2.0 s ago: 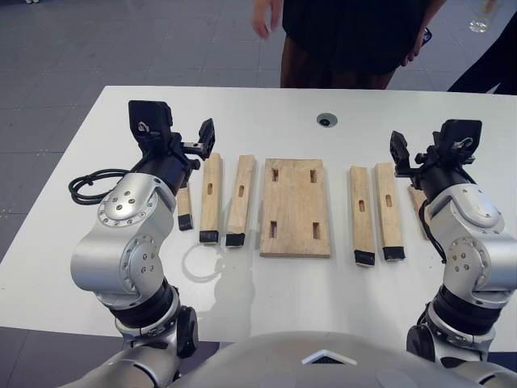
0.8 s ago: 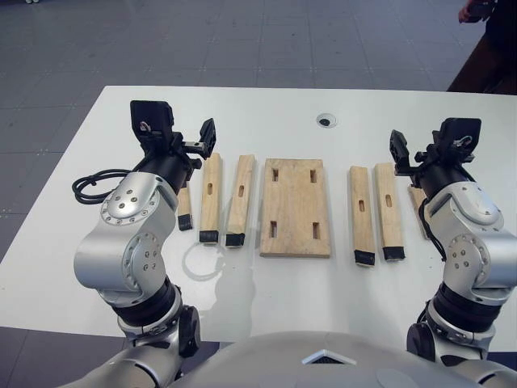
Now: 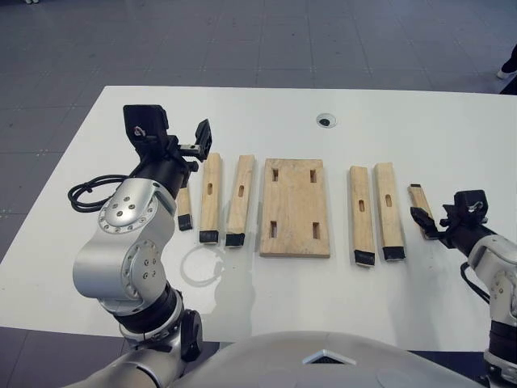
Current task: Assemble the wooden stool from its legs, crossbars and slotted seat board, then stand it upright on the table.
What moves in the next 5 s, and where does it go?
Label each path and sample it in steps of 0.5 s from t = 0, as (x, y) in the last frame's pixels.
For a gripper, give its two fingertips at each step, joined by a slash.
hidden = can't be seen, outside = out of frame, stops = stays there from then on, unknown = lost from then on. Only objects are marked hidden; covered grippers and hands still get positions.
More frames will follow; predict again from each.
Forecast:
short wooden crossbar with black ends: (422, 212) (422, 212) (422, 211) (463, 125) (342, 45) (309, 35) (287, 42) (279, 72) (277, 75) (278, 79) (257, 88)
left gripper: (145, 120)/(207, 120) (144, 119)/(207, 119) (145, 119)/(208, 119) (155, 124)/(203, 119) (242, 53)/(258, 18) (267, 48)/(283, 9) (303, 58)/(326, 19) (292, 63)/(309, 24) (286, 67)/(296, 44) (282, 72)/(288, 61) (255, 78)/(264, 70)
right gripper: (410, 208)/(455, 205) (412, 220)/(450, 217) (417, 218)/(434, 216) (456, 138)/(476, 136) (338, 69)/(359, 61) (303, 56)/(325, 47) (286, 69)/(306, 58) (280, 95)/(300, 85) (280, 98)/(299, 88) (282, 106)/(301, 94) (284, 116)/(312, 99)

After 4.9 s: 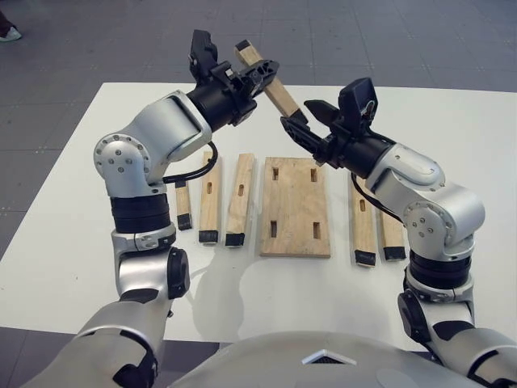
short wooden crossbar with black ends: (271, 82) (200, 111) (198, 146) (194, 166) (194, 161) (196, 168) (196, 171) (199, 171) (204, 168) stops
left gripper: (271, 74)/(279, 64) (193, 98)/(204, 95) (190, 133)/(200, 130) (185, 153)/(195, 150) (185, 148)/(195, 146) (188, 156)/(198, 154) (188, 158)/(198, 157) (192, 158)/(202, 157) (198, 156)/(207, 155) (186, 161)/(217, 160) (168, 120)/(212, 120)
right gripper: (281, 118)/(305, 102) (296, 108)/(341, 87) (311, 108)/(358, 93) (321, 108)/(368, 97) stops

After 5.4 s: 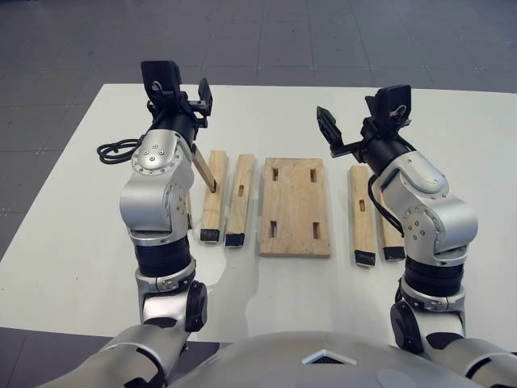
short wooden crossbar with black ends: (203, 169) (204, 169) (205, 168) (205, 166) (205, 167) (212, 167) (203, 167) (206, 163) (209, 160) (218, 138) (252, 41)
short wooden crossbar with black ends: (183, 204) (183, 204) (183, 204) (183, 204) (183, 204) (183, 204) (183, 204) (189, 202) (194, 200) (199, 199) hidden
slotted wooden leg with black tip: (214, 196) (215, 196) (216, 194) (216, 192) (216, 192) (217, 193) (216, 193) (218, 190) (220, 186) (231, 166) (278, 78)
left gripper: (152, 79)/(204, 78) (158, 98)/(210, 99) (160, 112)/(211, 113) outside (174, 202)/(224, 202) (189, 213)/(234, 213) (177, 214)/(221, 215) (188, 212)/(223, 213) (198, 211)/(224, 212) (213, 196)/(234, 197) (247, 128)/(274, 133)
right gripper: (317, 107)/(365, 97) (318, 106)/(366, 97) (321, 103)/(369, 95) (321, 105)/(370, 98) (322, 114)/(370, 105) (322, 110)/(370, 101) (321, 109)/(369, 101) (321, 109)/(369, 101) (321, 109)/(369, 101) (323, 95)/(364, 92) (333, 27)/(339, 45)

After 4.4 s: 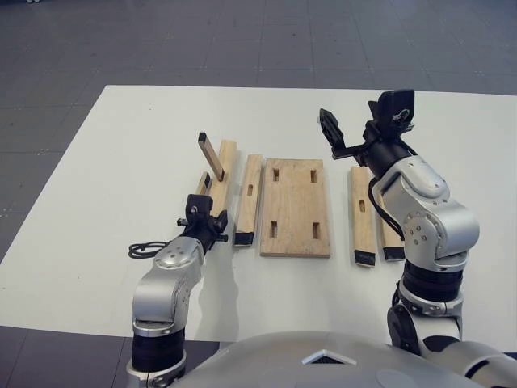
short wooden crossbar with black ends: (212, 157) (245, 60) (265, 2) hidden hidden hidden hidden hidden hidden (329, 44) (341, 7)
slotted wooden leg with black tip: (221, 183) (269, 96) (301, 32) (314, 11) (339, 20) (351, 31) (360, 35) (367, 38) (377, 48) (373, 62) (375, 39)
left gripper: (207, 209)/(225, 210) (240, 142)/(266, 146) (264, 91)/(294, 96) (275, 74)/(303, 75) (292, 84)/(319, 88) (298, 96)/(326, 101) (307, 97)/(333, 105) (312, 98)/(335, 108) (308, 99)/(326, 119) (281, 146)/(304, 186) (266, 177)/(271, 224)
right gripper: (321, 108)/(368, 101) (331, 41)/(344, 54) (347, 8)/(332, 32) (365, 23)/(337, 45) (356, 16)/(328, 40) (353, 1)/(316, 22) (346, 7)/(325, 23) (354, 12)/(332, 28) (361, 32)/(345, 42) (341, 80)/(352, 76) (346, 47)/(356, 48)

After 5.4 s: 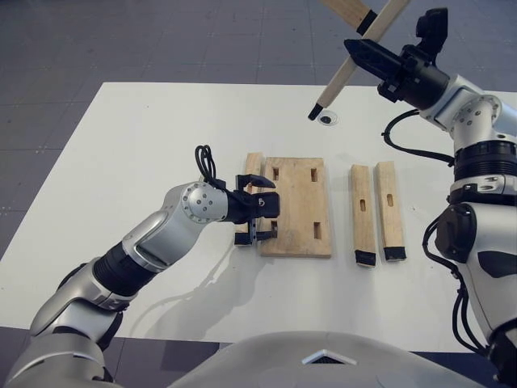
short wooden crossbar with black ends: (340, 2) (325, 38) (314, 70) (303, 103) (296, 125) (293, 134) (291, 142) (288, 143) (284, 142) (280, 141) (286, 138)
slotted wooden leg with black tip: (373, 34) (368, 65) (357, 90) (346, 116) (339, 134) (338, 140) (336, 145) (332, 144) (327, 141) stops
wooden seat board with four slots: (296, 208) (279, 217) stops
left gripper: (275, 186)/(277, 234) (258, 192)/(249, 239) (257, 192)/(249, 239) (256, 192)/(248, 239) (256, 193)/(248, 239) (256, 195)/(249, 241) stops
right gripper: (344, 42)/(354, 44) (338, 78)/(343, 74) (327, 108)/(334, 101) (316, 138)/(325, 128) (309, 159)/(320, 146) (308, 166)/(319, 152) (307, 172)/(318, 157) (305, 173)/(315, 158) (302, 172)/(312, 156) (300, 171)/(308, 155) (304, 177)/(313, 161)

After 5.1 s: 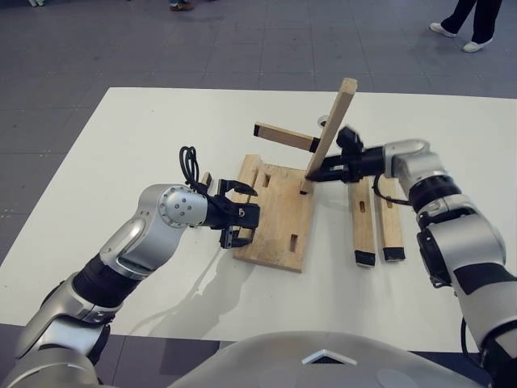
wooden seat board with four slots: (279, 217) (283, 214) (283, 214) (284, 214) (285, 215) (287, 218) (290, 217) (293, 215) stops
left gripper: (258, 194)/(252, 241) (261, 192)/(258, 239) (262, 192)/(260, 239) (264, 192)/(262, 239) (266, 194)/(264, 241) (268, 196)/(265, 243) (271, 196)/(270, 244) (279, 178)/(287, 228) (288, 147)/(311, 201) (293, 132)/(324, 189) (292, 138)/(324, 192)
right gripper: (305, 178)/(314, 162) (308, 189)/(318, 166) (313, 108)/(332, 97) (317, 27)/(346, 29) outside (315, 26)/(352, 33) outside (381, 168)/(432, 168) (377, 194)/(426, 193) (374, 220)/(421, 218) (376, 221)/(422, 219)

